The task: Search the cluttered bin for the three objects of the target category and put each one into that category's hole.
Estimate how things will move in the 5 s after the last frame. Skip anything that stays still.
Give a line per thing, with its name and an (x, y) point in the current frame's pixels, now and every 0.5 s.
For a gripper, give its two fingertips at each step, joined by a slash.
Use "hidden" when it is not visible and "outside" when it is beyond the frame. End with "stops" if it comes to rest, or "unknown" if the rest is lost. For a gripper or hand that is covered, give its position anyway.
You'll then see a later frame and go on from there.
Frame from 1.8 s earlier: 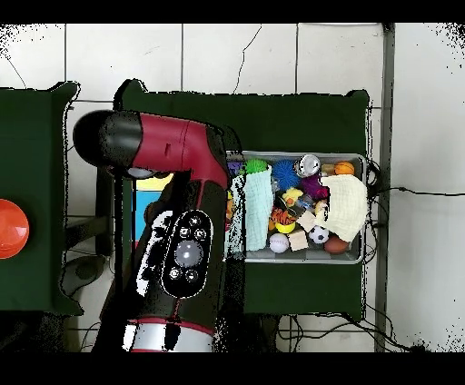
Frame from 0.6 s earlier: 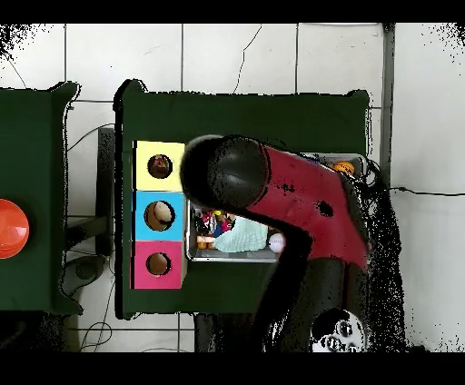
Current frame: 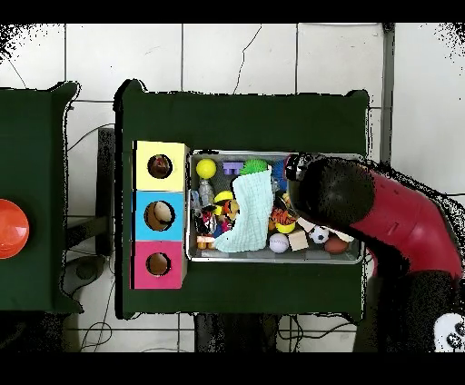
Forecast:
gripper: (315, 163)/(315, 163) (337, 168)/(337, 168) (329, 174)/(329, 174) (317, 180)/(324, 178) (313, 179)/(328, 176) (312, 172)/(327, 168) (320, 167)/(335, 164) (334, 164)/(350, 161) (340, 171)/(355, 168) (337, 181)/(352, 178) (341, 187)/(355, 184)

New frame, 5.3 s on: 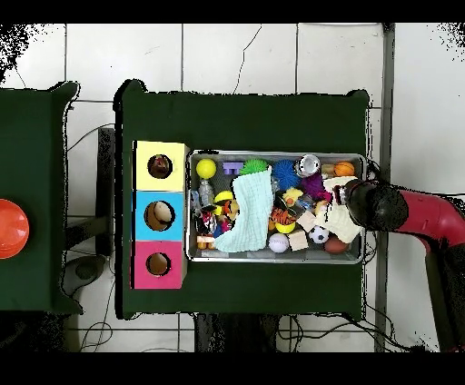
cream cloth: (343, 208) (341, 208) (338, 207) (338, 207) (328, 206) (304, 204) (265, 203) (261, 206) (265, 205) stops
light blue cloth: (248, 214) (248, 214) (248, 214) (248, 214) (248, 214) (246, 215) (243, 221) (243, 226) stops
striped toy tiger: (282, 216) (282, 216) (282, 216) (282, 216) (282, 217) (282, 218) (278, 220) hidden hidden (274, 228) (274, 228)
gripper: (340, 187)/(355, 184) (330, 187)/(343, 184) (324, 186)/(324, 186) (324, 185)/(324, 185) (321, 182)/(321, 182) (276, 178)/(276, 178) (235, 187)/(235, 187) (235, 196)/(235, 196) (245, 199)/(252, 197) (243, 198)/(256, 193) (244, 199)/(257, 196)

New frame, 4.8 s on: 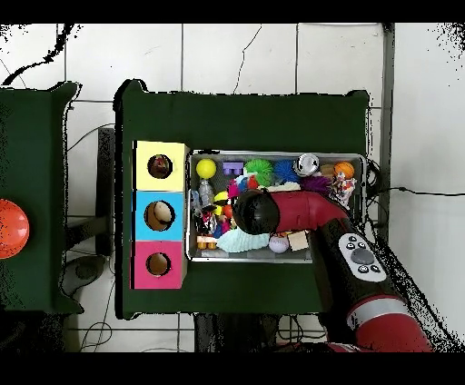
gripper: (243, 198)/(255, 194) (255, 207)/(268, 203) (286, 205)/(301, 203) (317, 186)/(333, 185) (327, 168)/(343, 166) (325, 157)/(341, 156) (328, 153)/(342, 151) (337, 153)/(352, 151) (346, 155)/(361, 153) (350, 162)/(364, 160) (345, 167)/(359, 164)

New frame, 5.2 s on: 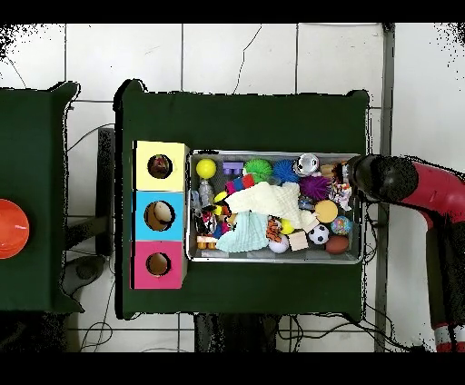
crumpled white and red wrapper: (340, 194) (339, 194) (340, 195) (341, 195) (340, 195) (339, 196) (339, 198) (339, 198) (339, 198) (338, 191) (335, 175)
gripper: (340, 169)/(354, 167) (336, 174)/(350, 171) (339, 174)/(353, 172) (343, 178)/(356, 176) (337, 182)/(350, 179) (331, 186)/(344, 183) (331, 191)/(344, 187) (337, 191)/(337, 191) (336, 192)/(336, 192) (336, 182)/(336, 182) (333, 156)/(333, 156)

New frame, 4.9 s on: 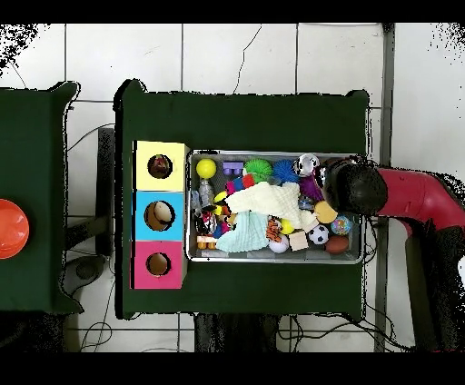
crumpled white and red wrapper: (336, 178) (331, 163) (299, 160) (258, 158) (207, 156) (168, 156) (149, 156) (150, 149) (155, 149) (158, 152) (159, 155)
gripper: (333, 164)/(333, 164) (326, 144)/(326, 144) (288, 146)/(288, 146) (244, 144)/(244, 144) (194, 145)/(194, 145) (155, 147)/(155, 147) (138, 146)/(138, 146) (141, 127)/(141, 127) (148, 129)/(148, 129) (151, 137)/(151, 137) (153, 138)/(153, 138)

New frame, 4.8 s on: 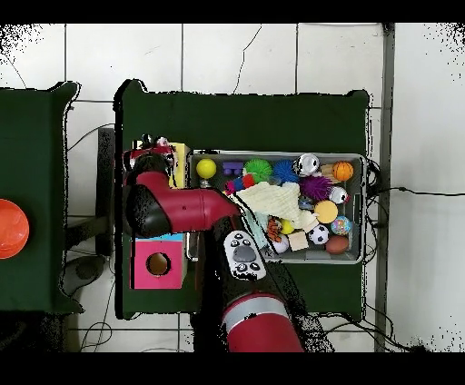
crumpled white and red wrapper: (159, 153) (160, 160) (159, 165) (159, 168) (160, 167) (152, 159) (132, 154) (127, 154) (130, 160) (131, 174) (137, 184)
gripper: (152, 136)/(152, 136) (152, 145)/(152, 145) (141, 155)/(141, 155) (141, 162)/(141, 162) (145, 156)/(145, 156) (142, 144)/(142, 144) (119, 138)/(119, 138) (114, 141)/(114, 141) (120, 147)/(120, 147) (120, 165)/(120, 165) (121, 174)/(121, 174)

